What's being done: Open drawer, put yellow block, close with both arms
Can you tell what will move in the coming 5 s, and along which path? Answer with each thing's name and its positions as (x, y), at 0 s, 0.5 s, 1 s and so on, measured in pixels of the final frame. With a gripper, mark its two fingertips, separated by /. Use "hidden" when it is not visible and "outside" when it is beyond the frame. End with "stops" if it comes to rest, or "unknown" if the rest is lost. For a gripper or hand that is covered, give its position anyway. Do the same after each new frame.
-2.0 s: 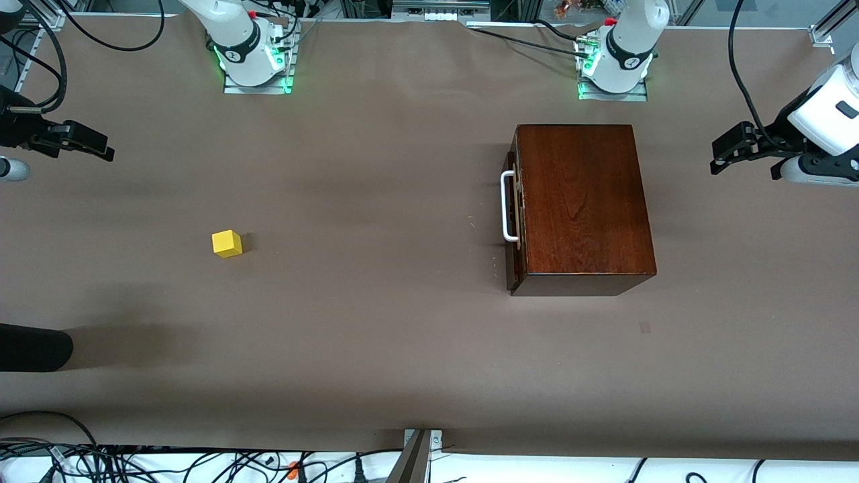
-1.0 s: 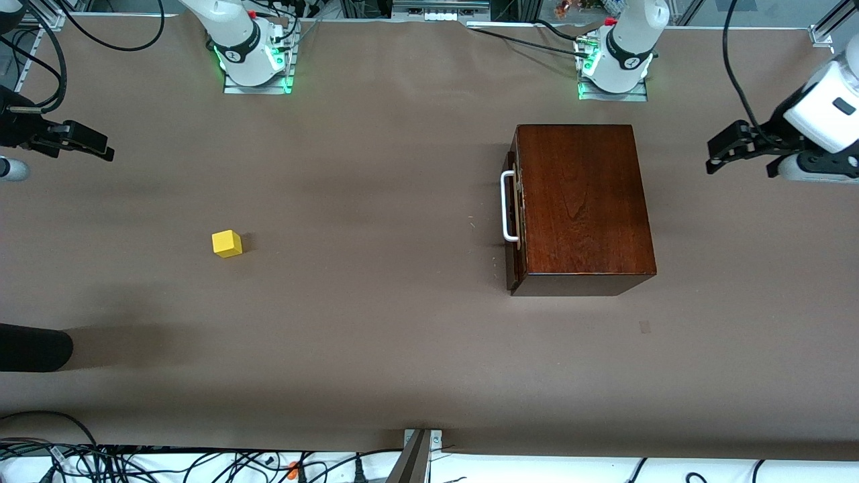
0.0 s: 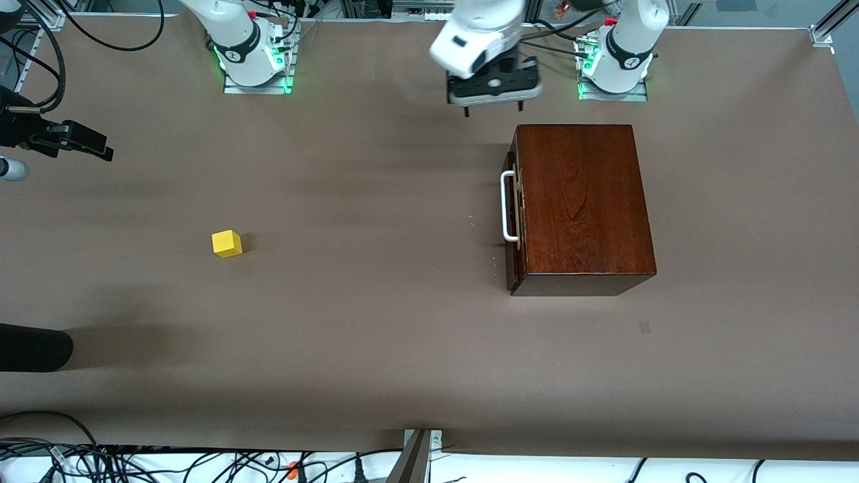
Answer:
wooden drawer with white handle: (570, 208) (570, 208) (570, 208) (570, 208) (570, 208) (570, 208) (570, 208) (565, 208) (560, 208) (546, 208) (527, 208)
robot's left gripper: (470, 112)/(519, 107) (464, 158)/(505, 152) (465, 187)/(503, 183) (467, 198)/(504, 195) (472, 203)/(508, 200) (470, 207)/(506, 204) (470, 208)/(505, 205) (468, 208)/(504, 205) (463, 208)/(499, 205) (435, 205)/(471, 205) (426, 202)/(462, 203)

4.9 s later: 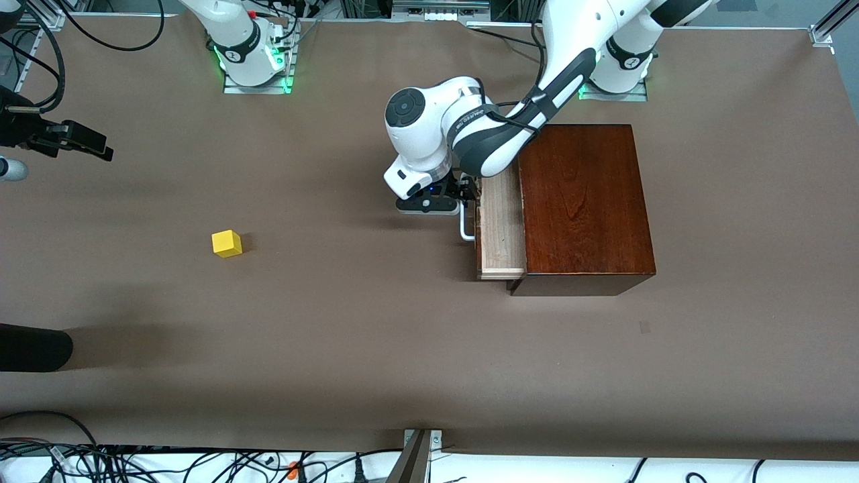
wooden drawer with white handle: (532, 208) (513, 208) (505, 208) (495, 208) stops
robot's left gripper: (428, 202)/(464, 203) (411, 201)/(447, 202) (401, 201)/(438, 202) (387, 201)/(424, 203) (408, 169)/(453, 169) (536, 164)/(589, 162) (658, 170)/(713, 172) (715, 161)/(771, 165) (714, 177)/(769, 181) stops
robot's right gripper: (59, 152)/(109, 156) (59, 152)/(109, 156) (59, 152)/(109, 156) (59, 152)/(109, 156) (61, 155)/(110, 158) (98, 190)/(144, 189) (156, 241)/(195, 234) (191, 247)/(226, 235) (201, 246)/(234, 234) (210, 254)/(241, 242) (219, 249)/(239, 243)

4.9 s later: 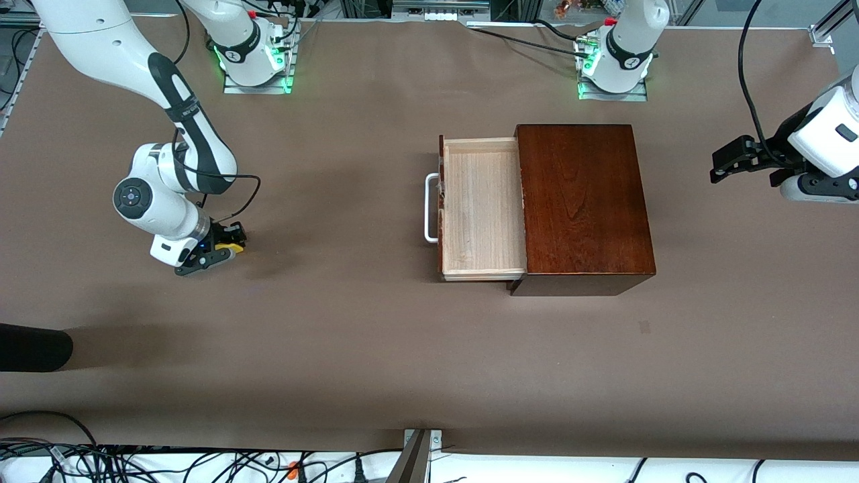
yellow block: (228, 243) (245, 235) (269, 225) (342, 203) (417, 179) (456, 174) (466, 179) stops
robot's left gripper: (714, 177)/(770, 180) (713, 171)/(769, 175) (713, 171)/(769, 174) (714, 170)/(770, 174) (714, 170)/(770, 174) (714, 170)/(770, 174) (714, 170)/(770, 174) (714, 170)/(769, 174) (714, 170)/(769, 173) (717, 168)/(774, 172) (681, 164)/(738, 172)
robot's right gripper: (221, 251)/(240, 244) (215, 242)/(236, 238) (259, 230)/(281, 234) (333, 205)/(351, 217) (411, 179)/(425, 197) (455, 167)/(463, 188) (462, 173)/(468, 193) (462, 173)/(468, 194) (452, 167)/(460, 202) (399, 166)/(413, 203) (308, 193)/(339, 222)

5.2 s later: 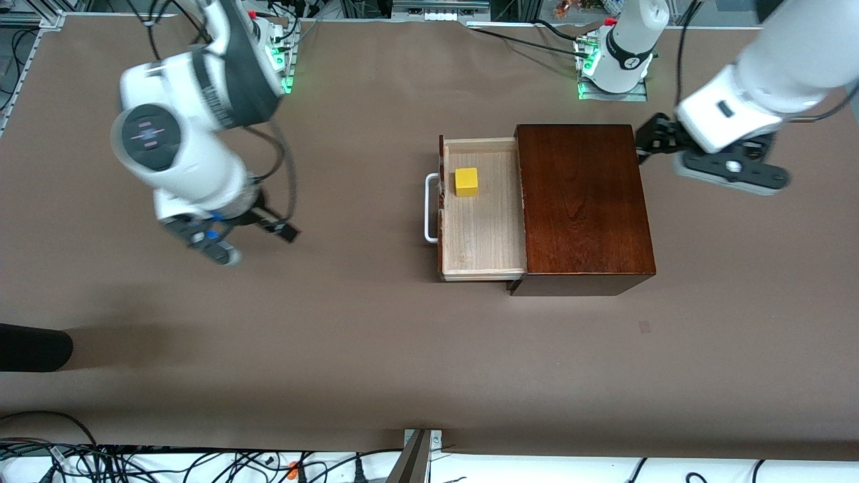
yellow block: (466, 181) (466, 181) (466, 181) (466, 181) (466, 181) (466, 181) (467, 181) (474, 182) (490, 182) (503, 181) hidden
wooden drawer with white handle: (495, 208) (495, 208) (495, 208) (495, 208) (495, 208) (495, 208) (496, 208) (504, 209) (523, 209) (542, 209) (564, 208)
robot's left gripper: (640, 159)/(696, 172) (540, 145)/(585, 171) (431, 138)/(443, 177) (407, 161)/(404, 198) (421, 175)/(418, 211) (436, 178)/(434, 214) (436, 178)/(436, 214) (443, 181)/(444, 216) (455, 180)/(457, 216) (488, 181)/(491, 218) (513, 187)/(518, 225)
robot's right gripper: (252, 210)/(288, 234) (138, 218)/(185, 226) (80, 178)/(129, 177) (61, 152)/(112, 152) (55, 140)/(106, 141) (61, 149)/(113, 148) (64, 155)/(116, 154) stops

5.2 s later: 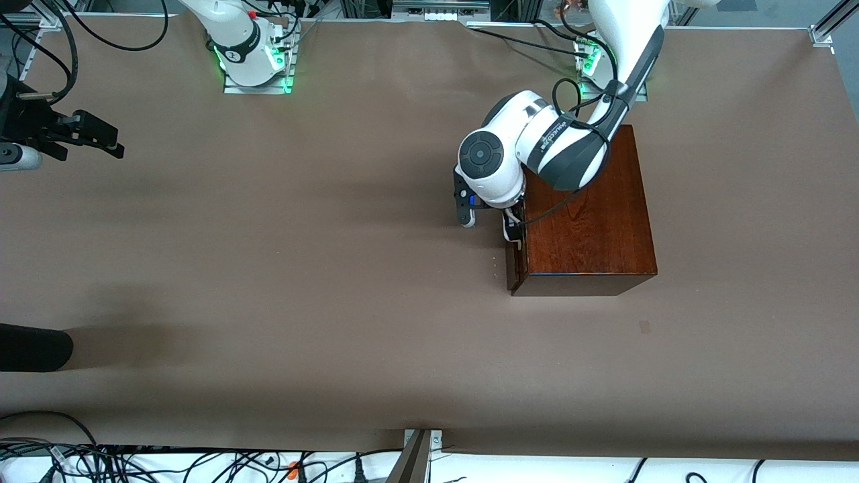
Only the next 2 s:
robot's left gripper: (513, 187)/(518, 225) (495, 197)/(514, 233) (538, 177)/(580, 207) (632, 190)/(688, 209) (712, 179)/(770, 188)

